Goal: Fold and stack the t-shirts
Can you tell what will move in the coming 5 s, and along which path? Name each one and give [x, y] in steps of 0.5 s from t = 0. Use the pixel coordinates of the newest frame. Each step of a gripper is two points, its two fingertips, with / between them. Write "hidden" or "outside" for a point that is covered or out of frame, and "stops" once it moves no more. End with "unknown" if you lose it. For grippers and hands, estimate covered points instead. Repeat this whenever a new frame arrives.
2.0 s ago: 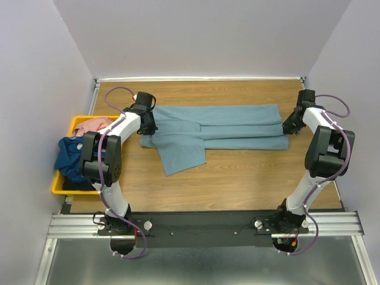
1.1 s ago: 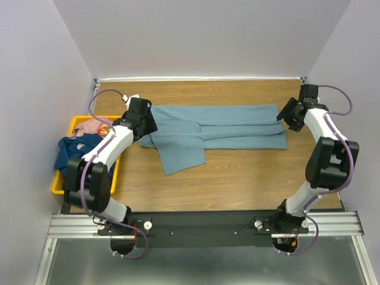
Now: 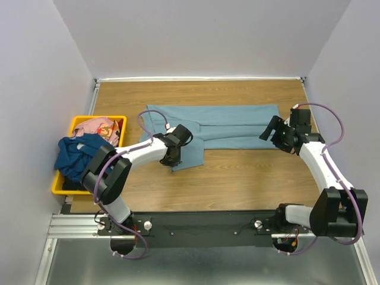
robot's left gripper: [173, 165]/[173, 165] [175, 114]/[175, 114] [168, 108]/[170, 108] [145, 118]/[158, 114] [137, 142]/[147, 136] [141, 146]/[146, 142] [142, 146]/[142, 146] [133, 140]/[144, 133] [153, 119]/[162, 113] [160, 117]/[167, 112] [163, 118]/[170, 113]
robot's right gripper: [261, 137]/[275, 145] [259, 136]/[273, 144] [249, 136]/[263, 143] [259, 129]/[268, 138] [265, 127]/[271, 137] [270, 133]/[275, 143] [280, 133]/[283, 144] [255, 122]/[261, 130] [207, 114]/[210, 118] [195, 122]/[198, 125] [193, 123]/[195, 125]

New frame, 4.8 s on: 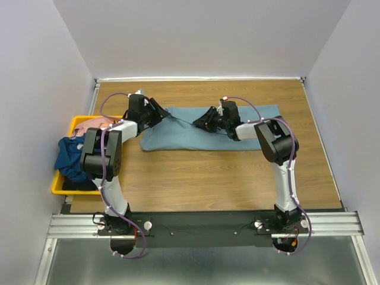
robot's left gripper: [162, 119]/[169, 113] [164, 117]/[170, 112] [165, 113]/[170, 108] [167, 118]/[172, 113] [168, 115]/[173, 111] [167, 117]/[172, 112] [168, 116]/[172, 113] [169, 114]/[169, 114] [167, 107]/[167, 107] [160, 114]/[168, 111] [162, 114]/[168, 111]
robot's right gripper: [193, 123]/[196, 126] [195, 123]/[195, 123] [197, 124]/[197, 124] [198, 123]/[198, 123] [200, 124]/[200, 124] [201, 124]/[201, 124] [201, 124]/[201, 124] [201, 124]/[201, 124] [201, 123]/[201, 123] [201, 125]/[201, 125] [202, 126]/[202, 126]

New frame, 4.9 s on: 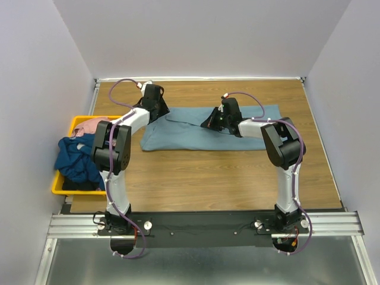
robot's left gripper: [160, 113]/[166, 110] [166, 117]/[169, 116] [167, 112]/[167, 112] [164, 115]/[164, 115] [159, 119]/[166, 116] [171, 105]/[171, 105] [168, 111]/[168, 111] [145, 89]/[156, 84] [121, 121]/[135, 117] [120, 124]/[134, 120] [120, 124]/[134, 119]
robot's right gripper: [202, 126]/[202, 126] [201, 125]/[201, 125] [201, 122]/[201, 122] [201, 125]/[201, 125] [200, 126]/[205, 128] [194, 107]/[198, 109] [199, 117]/[202, 119] [195, 116]/[200, 117] [168, 145]/[171, 144] [169, 148]/[173, 148] [163, 140]/[166, 140]

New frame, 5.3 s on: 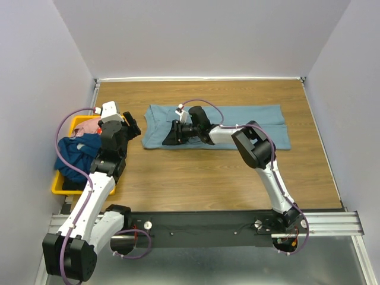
light blue t-shirt: [216, 128] [228, 117] [237, 112] [239, 112] [228, 121] [217, 134] [212, 144] [210, 143] [205, 138] stops
robot's left gripper: [120, 124]/[134, 120] [120, 124]/[134, 120] [120, 125]/[135, 121] [119, 123]/[133, 119] [119, 123]/[133, 119] [121, 122]/[135, 119] [132, 124]/[146, 123] [134, 125]/[148, 124] [134, 125]/[148, 124] [162, 141]/[175, 142] [174, 171]/[187, 172]
robot's right gripper: [163, 145]/[166, 145] [165, 121]/[170, 121] [209, 98]/[219, 98] [254, 124]/[261, 126] [252, 133]/[259, 134] [193, 164]/[201, 164] [206, 156]/[215, 156] [198, 172]/[206, 170] [187, 162]/[195, 161] [217, 162]/[227, 161] [236, 179]/[245, 179]

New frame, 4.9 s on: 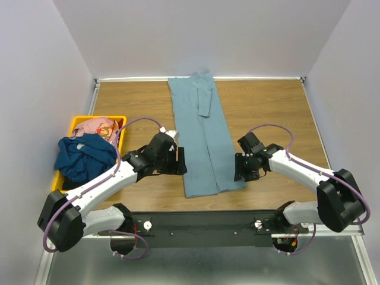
light blue t-shirt: [204, 137] [204, 137] [204, 137] [203, 138] [202, 138] [202, 138] [202, 138] [202, 138] [201, 143] [198, 146] [196, 133]
robot's left gripper: [174, 169]/[186, 170] [175, 175]/[188, 176] [177, 178]/[189, 180] [177, 184]/[190, 186] [177, 196]/[186, 197] [178, 192]/[187, 193] [177, 194]/[185, 195] [180, 195]/[185, 196] [183, 196]/[183, 196] [183, 209]/[183, 209] [179, 162]/[179, 162]
robot's right gripper: [235, 179]/[244, 180] [238, 180]/[245, 181] [241, 183]/[246, 184] [240, 185]/[240, 185] [236, 188]/[236, 188] [235, 188]/[235, 188] [235, 188]/[235, 188] [235, 187]/[235, 187] [234, 188]/[234, 188] [235, 194]/[235, 194] [225, 147]/[225, 147]

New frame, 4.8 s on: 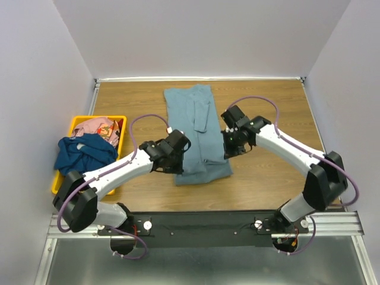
light blue t-shirt: [197, 136] [196, 129] [196, 126] stops
robot's left gripper: [180, 172]/[180, 172] [171, 142]/[171, 142] [172, 135]/[172, 135] [171, 133]/[171, 133] [166, 135]/[175, 135] [182, 134]/[185, 134] [187, 155]/[188, 155] [181, 151]/[183, 151] [178, 126]/[179, 125] [171, 122]/[172, 121] [185, 147]/[188, 146]
robot's right gripper: [226, 157]/[226, 157] [221, 130]/[221, 130] [222, 127]/[222, 127] [221, 124]/[221, 124] [218, 126]/[221, 126] [208, 130]/[211, 129] [197, 138]/[199, 137] [202, 108]/[205, 108] [203, 116]/[205, 118] [216, 117]/[218, 120] [212, 141]/[215, 145]

